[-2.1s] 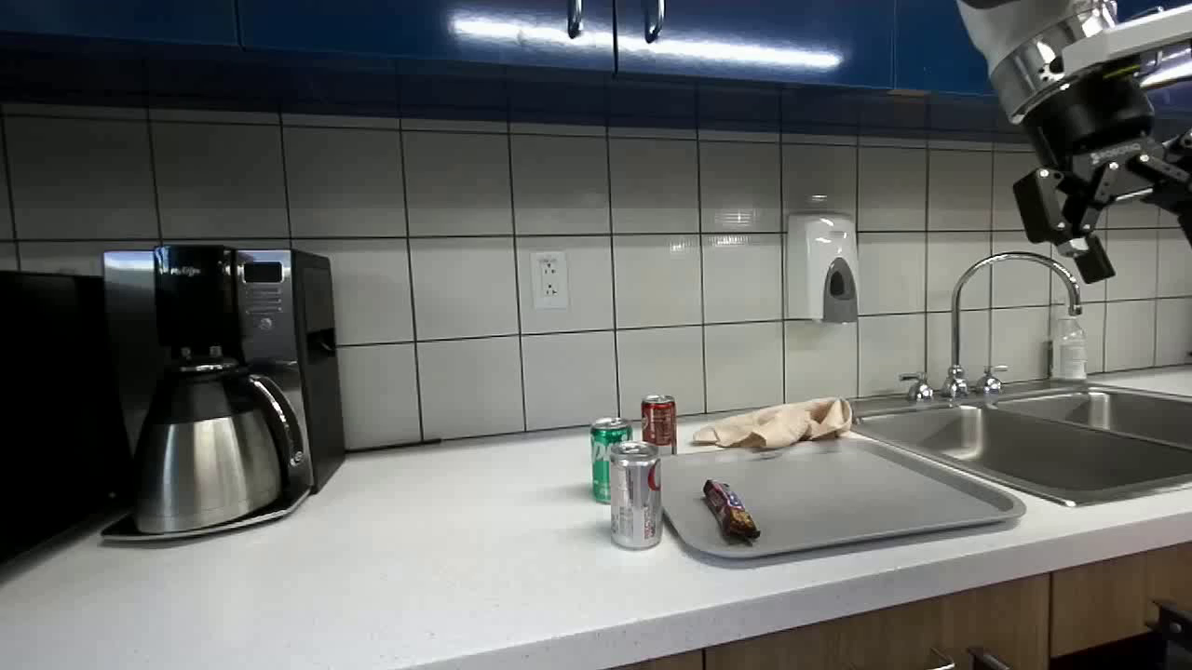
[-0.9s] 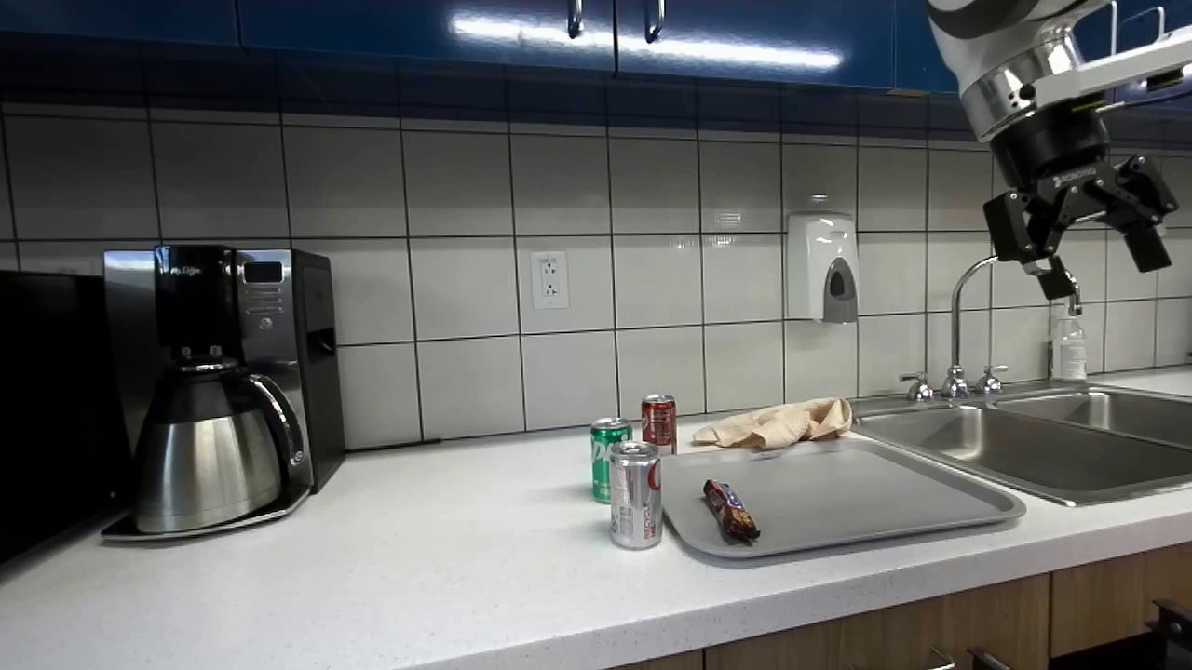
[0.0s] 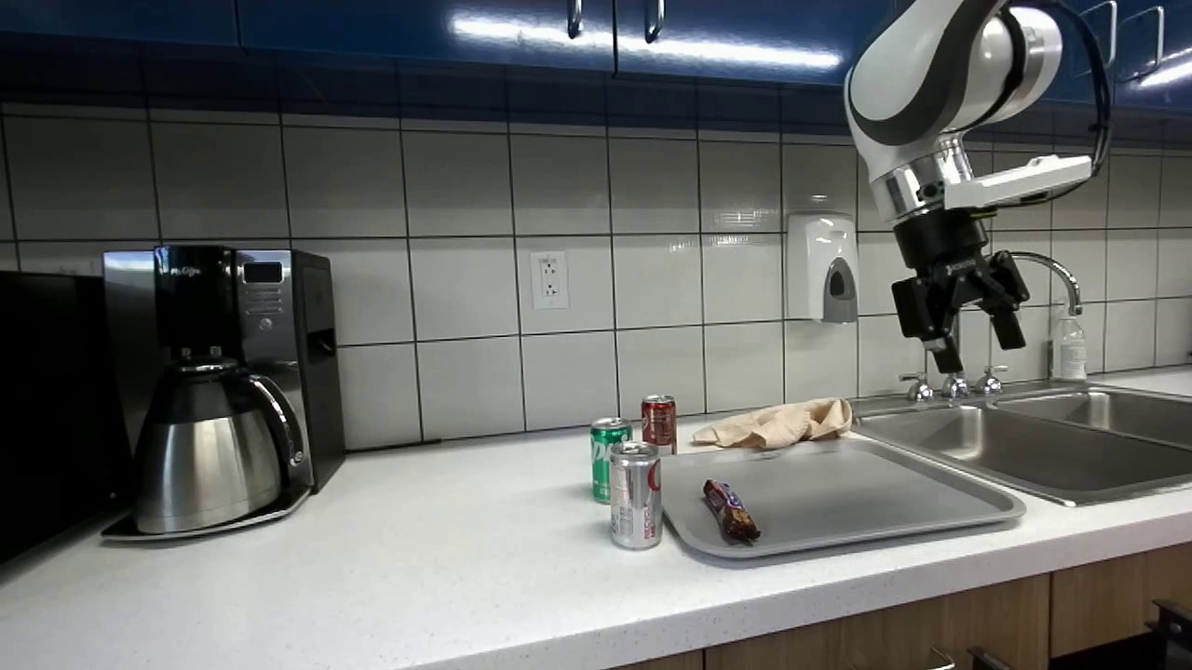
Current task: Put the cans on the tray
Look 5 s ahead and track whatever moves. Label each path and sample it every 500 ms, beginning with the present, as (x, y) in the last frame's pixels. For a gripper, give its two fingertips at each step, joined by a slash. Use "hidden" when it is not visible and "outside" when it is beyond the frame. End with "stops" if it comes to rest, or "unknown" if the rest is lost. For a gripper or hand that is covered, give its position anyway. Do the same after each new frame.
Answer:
gripper: (1011, 347)/(958, 370) (911, 354)/(854, 373) (833, 356)/(767, 376) (750, 367)/(673, 386) (701, 394)/(623, 415) (666, 426)/(590, 449) (663, 430)/(591, 451) (668, 434)/(596, 455) (671, 454)/(599, 477) (676, 462)/(604, 485) (664, 472)/(610, 490)

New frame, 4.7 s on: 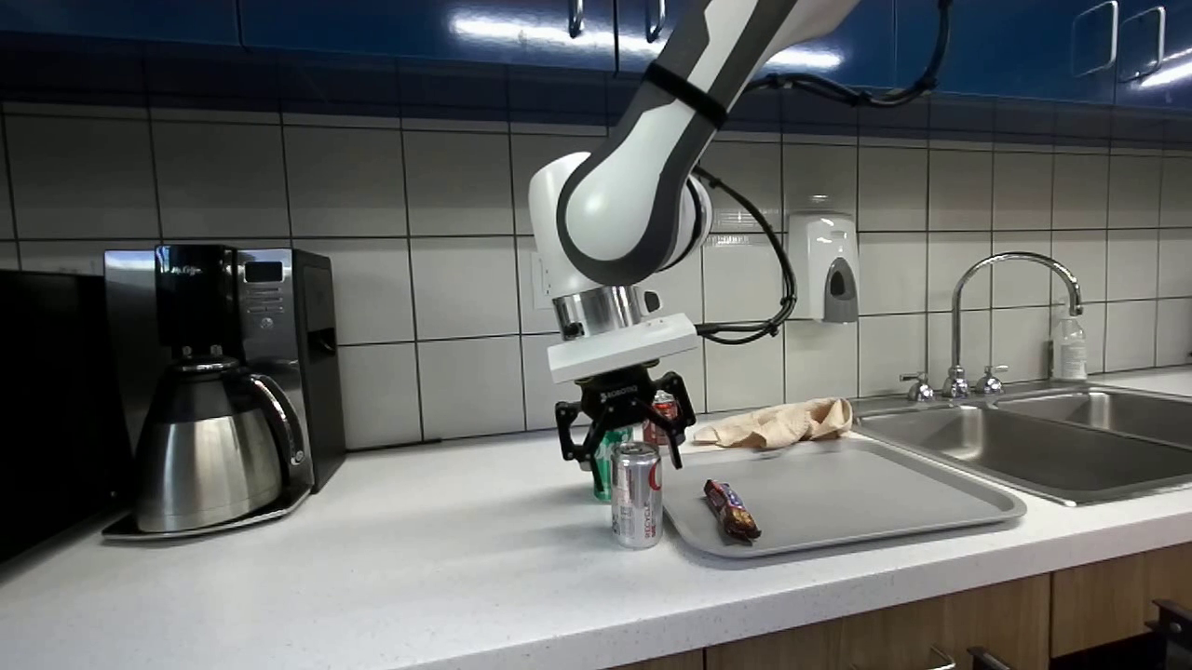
silver soda can: (635, 495) (637, 495) (625, 482) (654, 451) (711, 408) (782, 394) (835, 413) (843, 436) (834, 457) (832, 468) (832, 469)
gripper: (673, 464)/(603, 486) (660, 474)/(611, 490) (653, 472)/(603, 487) (654, 427)/(603, 439) (722, 379)/(673, 394) (805, 371)/(759, 386) (865, 394)/(820, 407) (868, 419)/(825, 431) (856, 441)/(814, 452) (855, 450)/(811, 462) (859, 413)/(802, 429)

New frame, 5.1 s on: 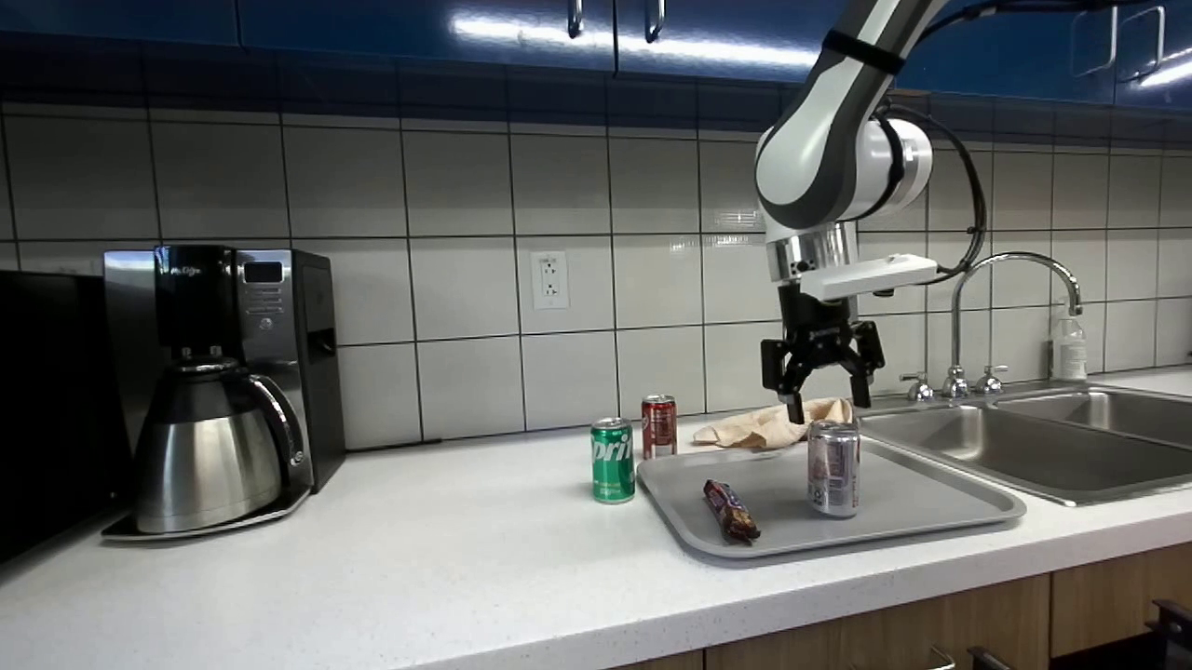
gripper: (858, 406)/(801, 422) (837, 373)/(781, 388) (777, 365)/(719, 378) (727, 377)/(667, 389) (730, 377)/(670, 389) (727, 378)/(667, 390) (702, 372)/(644, 382) (676, 389)/(619, 400) (645, 399)/(589, 411) (635, 423)/(580, 436) (635, 438)/(581, 453)

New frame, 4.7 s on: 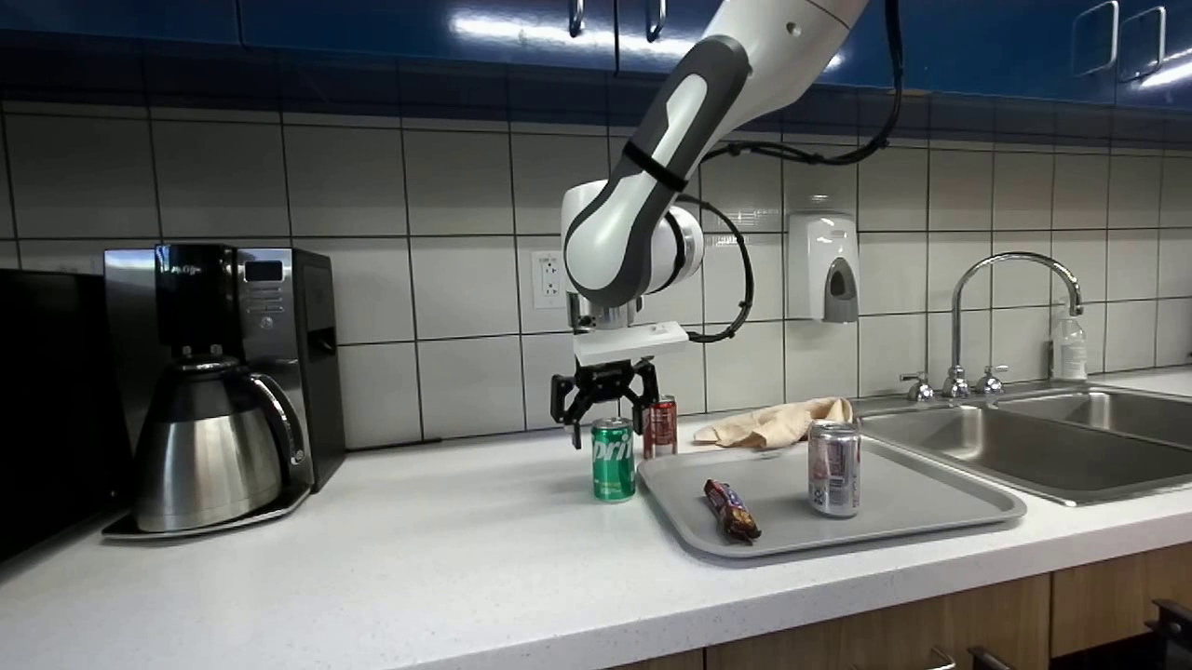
green Sprite can: (613, 460) (613, 460) (613, 460) (613, 460) (614, 460) (615, 448) (622, 413) (660, 403) (682, 412) (697, 428) (710, 441)
gripper: (635, 432)/(580, 446) (636, 439)/(582, 454) (638, 439)/(584, 454) (641, 442)/(586, 459) (634, 449)/(595, 461) (630, 445)/(594, 456) (637, 404)/(601, 413) (678, 390)/(642, 399) (707, 407)/(671, 418) (722, 423)/(685, 434) (727, 433)/(689, 443)

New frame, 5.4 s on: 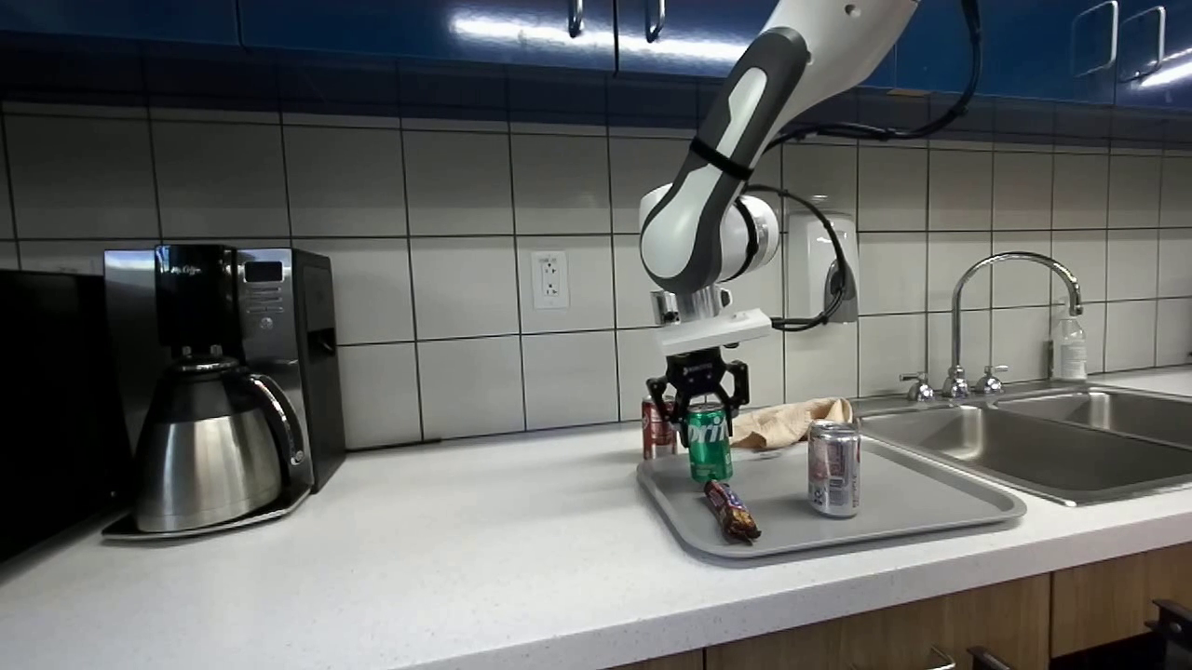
gripper: (726, 435)/(688, 445) (729, 430)/(679, 442) (721, 417)/(666, 429) (707, 397)/(653, 407) (702, 401)/(650, 411) (690, 400)/(639, 409) (684, 403)/(634, 412) (682, 408)/(633, 417) (683, 411)/(634, 420) (680, 419)/(640, 426) (676, 421)/(643, 427)

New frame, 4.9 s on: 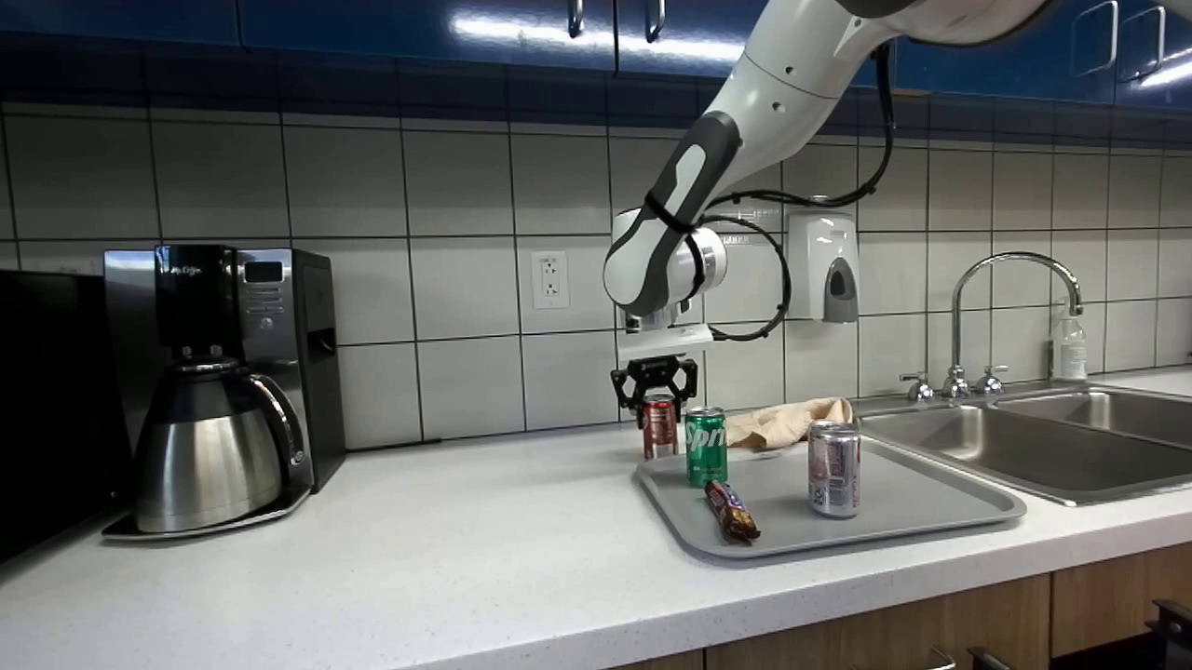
red soda can: (659, 428) (651, 407) (661, 378) (691, 358) (743, 344) (800, 360) (821, 380) (831, 399) (838, 417) (842, 432) (840, 438)
gripper: (676, 421)/(643, 427) (666, 405)/(633, 411) (678, 372)/(646, 377) (706, 353)/(673, 359) (760, 338)/(726, 345) (814, 354)/(781, 362) (835, 369)/(799, 379) (845, 387)/(810, 397) (852, 408)/(817, 418) (854, 422)/(819, 431) (853, 428)/(817, 436)

